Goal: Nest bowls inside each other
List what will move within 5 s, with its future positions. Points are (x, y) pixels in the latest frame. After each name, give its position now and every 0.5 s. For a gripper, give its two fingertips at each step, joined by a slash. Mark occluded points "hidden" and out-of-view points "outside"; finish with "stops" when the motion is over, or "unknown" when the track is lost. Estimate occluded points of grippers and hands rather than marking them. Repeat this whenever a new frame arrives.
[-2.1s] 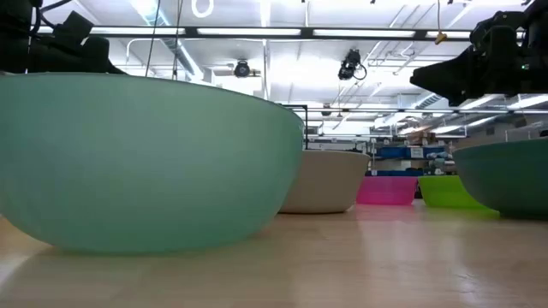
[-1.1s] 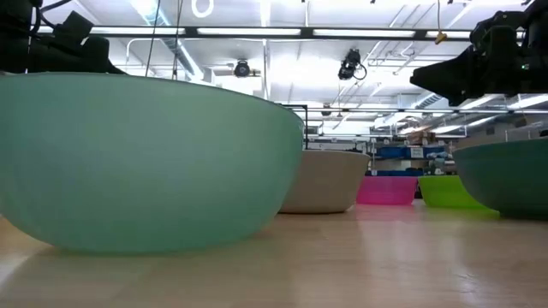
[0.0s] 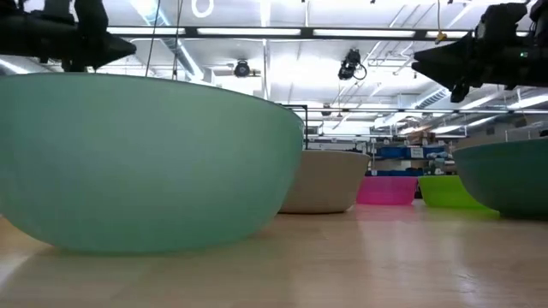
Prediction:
mint green bowl: (140, 162) (140, 162) (140, 162) (140, 162) (140, 162) (136, 159) (132, 156) (147, 151) (176, 144) (205, 137) (218, 153)
robot's left gripper: (134, 50)/(135, 48) (132, 47)/(134, 45) (188, 53)/(188, 52) (132, 88)/(127, 85) (166, 106)/(162, 104) (168, 110)/(157, 95) (159, 162)/(150, 154) (168, 167)/(168, 166) (228, 74)/(228, 74) (214, 119)/(214, 119) (208, 155)/(210, 155)
robot's right gripper: (413, 58)/(412, 66) (407, 67)/(408, 72) (373, 55)/(375, 57) (378, 19)/(380, 23) (416, 30)/(418, 35) (433, 27)/(434, 34) (440, 31)/(439, 37) (440, 37)/(440, 42) (434, 39)/(434, 43) (430, 41)/(431, 44) (422, 42)/(424, 45)

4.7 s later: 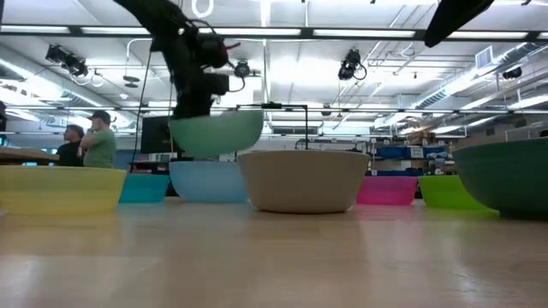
mint green bowl: (217, 134) (219, 165) (219, 165) (218, 169) (215, 163) stops
pink bowl: (385, 190) (385, 190) (385, 190) (385, 190) (385, 190) (385, 190) (385, 190) (385, 190) (385, 190) (389, 190) (400, 190)
lime green bowl: (458, 192) (458, 192) (458, 192) (458, 192) (458, 192) (458, 192) (458, 192) (458, 192) (458, 192) (465, 192) (484, 192)
robot's left gripper: (210, 141)/(210, 141) (209, 154)/(213, 153) (219, 135)/(223, 133) (223, 156)/(228, 155) (229, 122)/(234, 120) (215, 39)/(217, 29) (170, 30)/(172, 19) (144, 25)/(147, 16) (141, 19)/(144, 9) stops
robot's right gripper: (427, 43)/(428, 46) (417, 42)/(419, 46) (403, 50)/(406, 52) (402, 51)/(404, 53) (392, 49)/(395, 51) (332, 62)/(338, 67) (313, 113)/(317, 118) (318, 150)/(318, 150) (326, 155)/(325, 154) (325, 184)/(324, 182) (324, 154)/(324, 154)

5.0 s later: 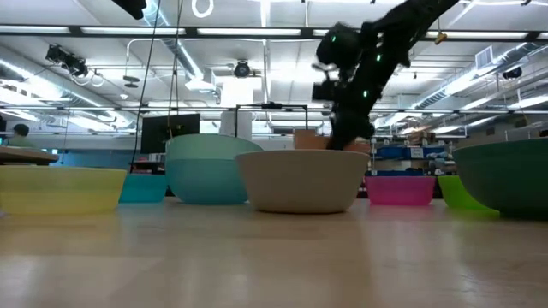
orange bowl: (330, 152) (274, 141) (228, 135) (223, 152) (222, 159) (222, 159) (222, 159) (222, 160) (222, 165) stops
beige bowl: (302, 181) (302, 181) (302, 181) (302, 181) (304, 181) (309, 181) (282, 133) (237, 83) (222, 139) (222, 159) (222, 159)
robot's left gripper: (142, 17)/(144, 8) (152, 16)/(155, 8) (147, 6)/outside outside (139, 10)/(140, 1) (135, 16)/(137, 8) stops
robot's right gripper: (324, 154)/(324, 154) (231, 61)/(231, 61) (218, 112)/(220, 114) (310, 101)/(308, 103) (331, 155)/(333, 154) (327, 179)/(330, 178) (311, 124)/(311, 124) (257, 80)/(257, 80) (253, 121)/(259, 125) (327, 98)/(331, 101) (498, 65)/(494, 74)

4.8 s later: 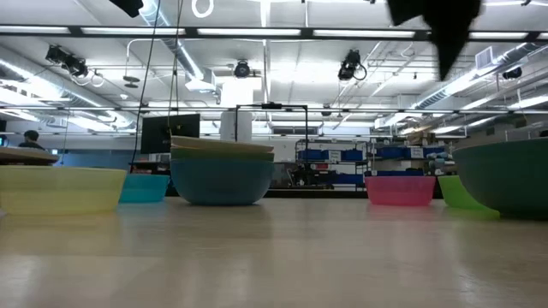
dark green bowl: (533, 178) (533, 178) (534, 172) (538, 176) (539, 178) (539, 178) (502, 168) (330, 45) (265, 94) (226, 123) (220, 139)
robot's left gripper: (137, 14)/(141, 7) (136, 16)/(139, 9) (136, 15)/(139, 9) (137, 15)/(140, 8) (138, 15)/(141, 8) (138, 14)/(142, 8) (138, 15)/(142, 8) (149, 9)/(153, 3) (147, 10)/(152, 6) (137, 17)/(142, 13) (134, 19)/(139, 15)
robot's right gripper: (444, 74)/(444, 79) (534, 102)/(525, 110) outside/(543, 173) (537, 151)/(525, 152) (531, 122)/(522, 128) outside/(546, 159) outside (319, 47)/(319, 47) (226, 107)/(226, 107) (227, 101)/(232, 103) (263, 97)/(267, 98)

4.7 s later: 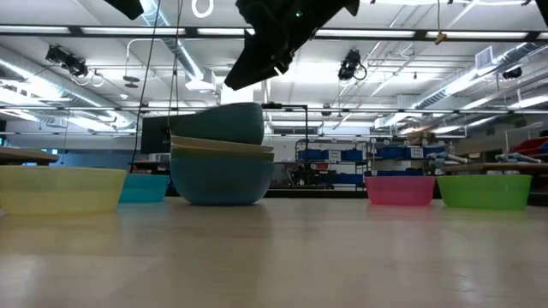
dark green bowl: (218, 129) (222, 145) (224, 151) stops
pink bowl: (400, 190) (400, 190) (400, 190) (391, 190) (333, 153) (248, 92) hidden hidden hidden hidden hidden
robot's left gripper: (136, 18)/(141, 14) (129, 21)/(134, 17) (125, 18)/(129, 13) (127, 17)/(131, 12) (131, 15)/(136, 10) (132, 14)/(137, 9) (133, 14)/(137, 9) (126, 17)/(130, 12) (113, 14)/(116, 8) (116, 12)/(119, 6) (120, 11)/(123, 5)
robot's right gripper: (228, 84)/(233, 87) (329, 126)/(330, 124) (390, 181)/(391, 177) (377, 194)/(378, 193) (300, 131)/(300, 131) (229, 59)/(229, 59) (218, 86)/(222, 89) (305, 124)/(307, 124) (435, 141)/(433, 136) (475, 150)/(478, 152) (471, 183)/(474, 182)

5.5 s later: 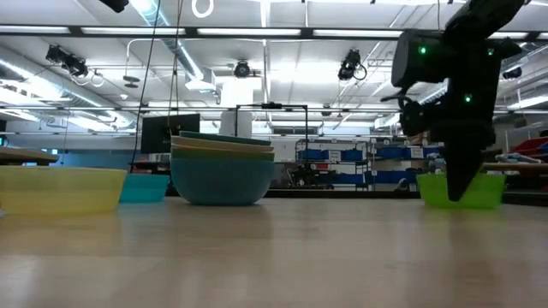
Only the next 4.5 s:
lime green bowl: (461, 191) (315, 98) hidden hidden hidden hidden hidden hidden hidden hidden
yellow bowl: (58, 190) (58, 190) (58, 190) (58, 190) (58, 190) (58, 190) (58, 190) (75, 176) (127, 136) (172, 101)
robot's left gripper: (122, 9)/(125, 4) (105, 15)/(106, 8) (78, 18)/(78, 10) (68, 18)/(67, 11) (24, 62)/(21, 61) outside (38, 153)/(48, 155) (24, 179)/(34, 184) (50, 187)/(50, 187) (168, 92)/(168, 92)
robot's right gripper: (453, 199)/(454, 199) (302, 86)/(302, 86) (232, 116)/(232, 117) (228, 108)/(233, 113) (271, 102)/(274, 104) (313, 43)/(315, 46) (316, 49)/(318, 52) (317, 51)/(318, 54) (316, 50)/(318, 54) (335, 93)/(336, 91)

